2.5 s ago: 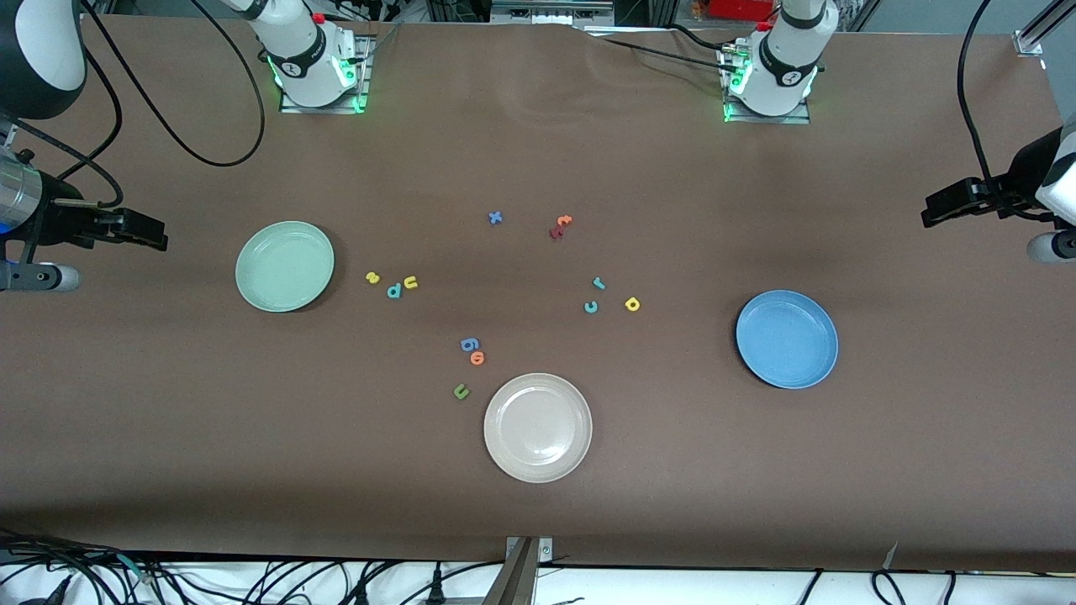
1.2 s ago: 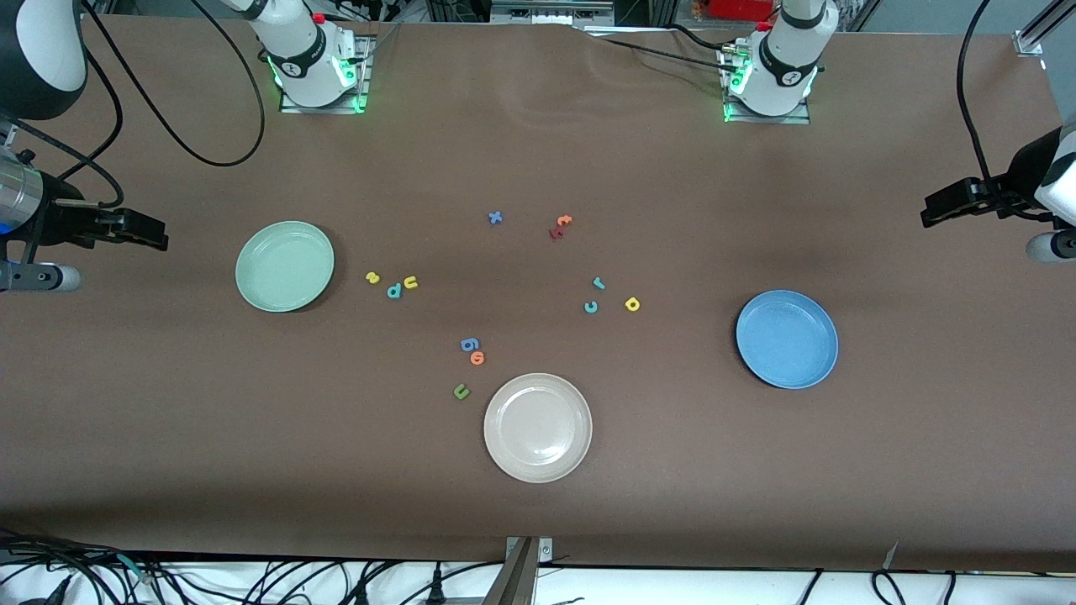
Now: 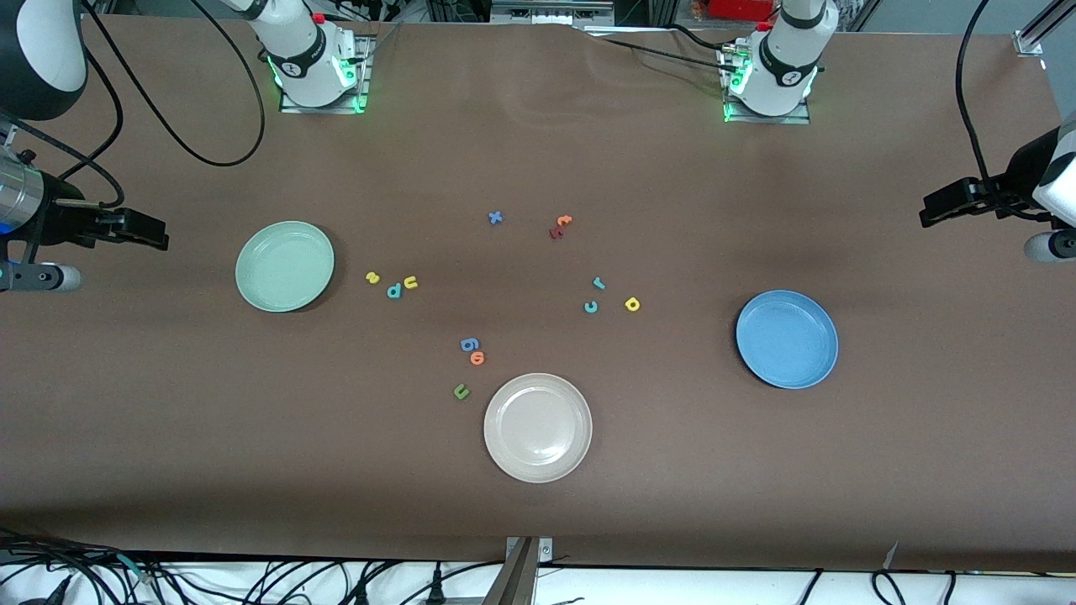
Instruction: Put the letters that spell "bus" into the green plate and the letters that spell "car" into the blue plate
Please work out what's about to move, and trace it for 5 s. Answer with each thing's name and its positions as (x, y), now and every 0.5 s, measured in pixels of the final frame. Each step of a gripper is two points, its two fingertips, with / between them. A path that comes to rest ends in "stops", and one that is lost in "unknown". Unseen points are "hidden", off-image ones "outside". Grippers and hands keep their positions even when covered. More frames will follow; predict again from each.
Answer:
robot's left gripper: (923, 221)/(992, 213) (921, 221)/(990, 213) (870, 255)/(931, 251) (799, 295)/(852, 294) (683, 321)/(731, 318) (631, 316)/(672, 305) (616, 317)/(654, 303) (611, 313)/(647, 298) (615, 310)/(645, 297) (619, 308)/(640, 298) (623, 306)/(638, 299)
robot's right gripper: (99, 242)/(165, 244) (102, 238)/(166, 247) (171, 230)/(225, 260) (282, 238)/(317, 282) (346, 254)/(369, 298) (378, 258)/(396, 299) (395, 259)/(409, 297) (406, 261)/(418, 298) (406, 265)/(416, 297) stops

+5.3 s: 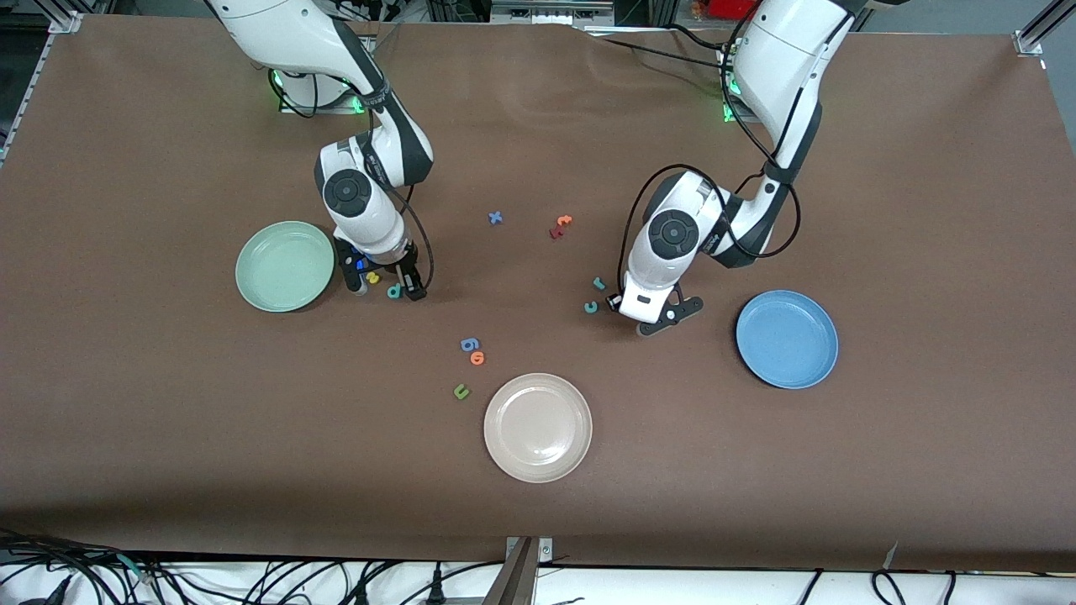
robot's left gripper: (624, 306)/(636, 300) (645, 303)/(657, 297) (690, 288)/(704, 288) (751, 295)/(765, 300) (780, 301)/(793, 307) (774, 311)/(792, 319) (732, 314)/(774, 324) (652, 329)/(695, 315) (604, 322)/(640, 301) (584, 323)/(618, 298) (566, 317)/(598, 294)
robot's right gripper: (413, 265)/(423, 293) (412, 265)/(422, 293) (409, 266)/(419, 295) (413, 275)/(417, 287) (411, 270)/(416, 280) (370, 256)/(375, 267) (278, 244)/(287, 253) (249, 244)/(260, 249) (252, 246)/(262, 251) (243, 244)/(270, 256) (258, 245)/(300, 260)

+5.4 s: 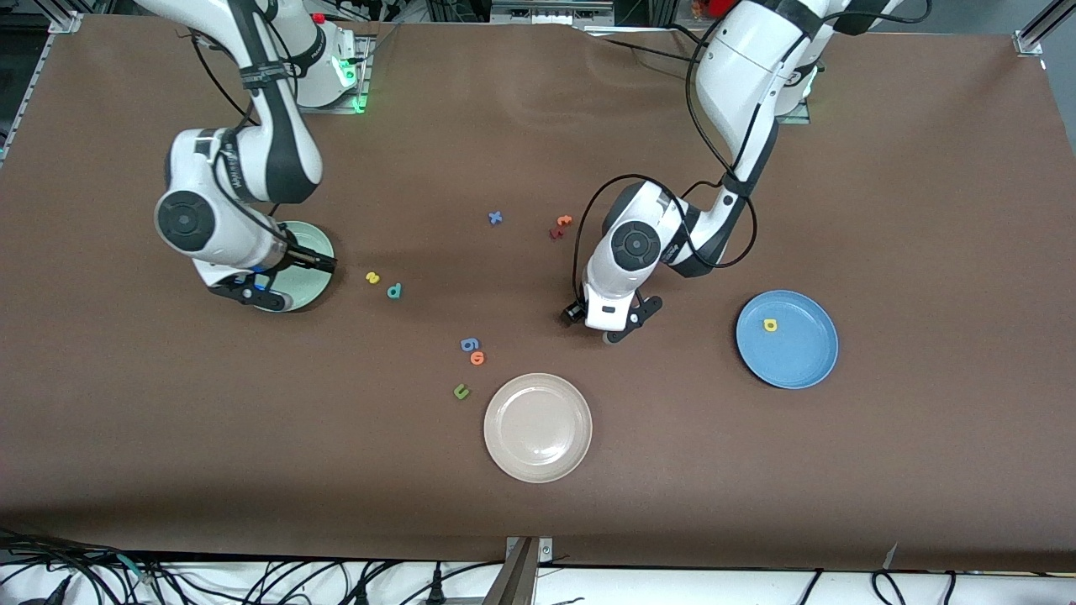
robot's left gripper: (570, 317)/(598, 296) (573, 313)/(591, 300) (574, 313)/(589, 302) (576, 313)/(590, 304) (578, 313)/(589, 305) (582, 313)/(593, 306) (634, 320)/(646, 313) (702, 330)/(715, 324) (760, 343)/(773, 337) (767, 347)/(799, 336) (678, 340)/(719, 319)
robot's right gripper: (286, 253)/(330, 266) (341, 254)/(375, 281) (348, 259)/(374, 291) (359, 259)/(380, 292) (367, 260)/(386, 293) (368, 264)/(386, 291) (375, 274)/(382, 284) (374, 274)/(381, 283) (336, 260)/(344, 270) (277, 252)/(287, 260) (275, 252)/(286, 260)

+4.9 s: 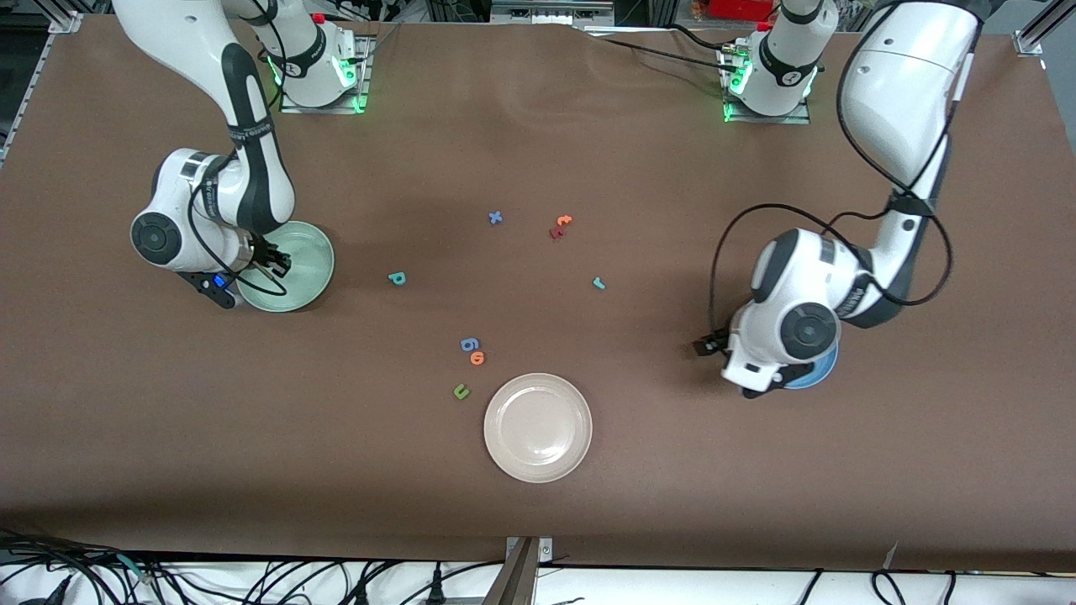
teal letter b: (397, 277) (397, 277) (397, 277) (397, 277) hidden hidden hidden hidden hidden hidden (363, 272)
robot's left gripper: (706, 342)/(748, 323) (617, 337)/(650, 309) (587, 323)/(614, 294) (582, 313)/(607, 283) (581, 305)/(603, 275) (581, 300)/(596, 280) (583, 298)/(595, 282) stops
robot's right gripper: (276, 250)/(286, 258) (272, 252)/(291, 266) (279, 248)/(315, 271) (326, 257)/(367, 272) (364, 265)/(403, 280) (373, 274)/(410, 289) (385, 275)/(417, 288) (387, 276)/(414, 287) (393, 279)/(409, 286) (393, 280)/(407, 286) (353, 272)/(367, 280)

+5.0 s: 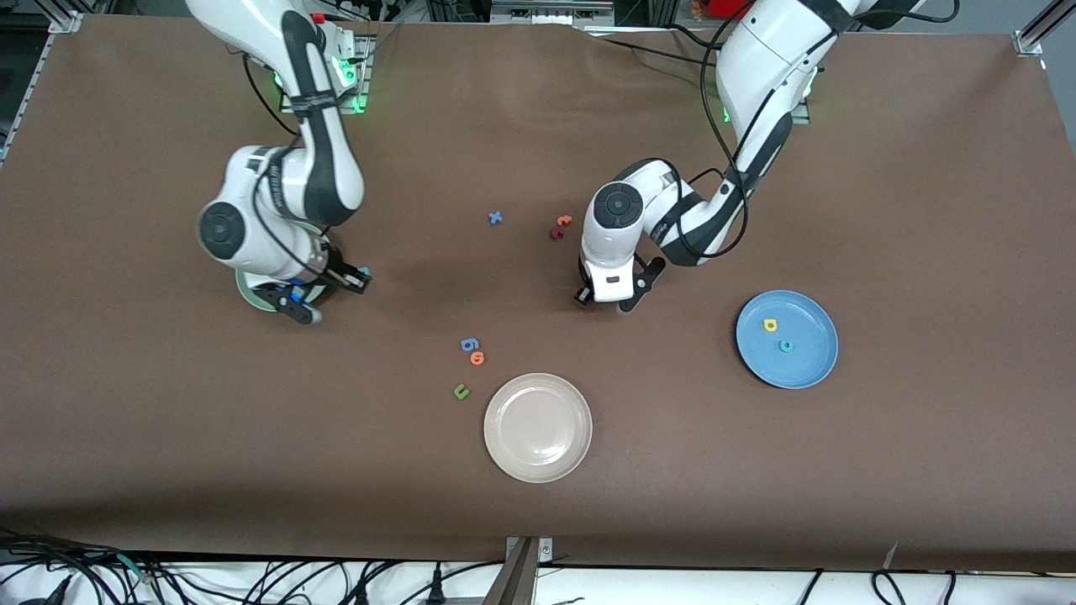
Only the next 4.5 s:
teal letter b: (363, 272) hidden hidden hidden (301, 266) stops
robot's left gripper: (591, 295)/(597, 288) (593, 294)/(597, 289) (601, 294)/(605, 289) (630, 308)/(635, 303) (723, 332)/(729, 327) (801, 335)/(808, 332) (806, 338)/(822, 336) (800, 342)/(852, 339) (845, 312)/(905, 305) (919, 292)/(979, 276)
robot's right gripper: (352, 272)/(366, 280) (299, 258)/(313, 268) (294, 249)/(308, 259) (285, 253)/(309, 270) (267, 249)/(306, 274) (234, 231)/(282, 255) (201, 216)/(253, 241) (177, 228)/(229, 251) (149, 240)/(200, 258) (119, 231)/(175, 243)

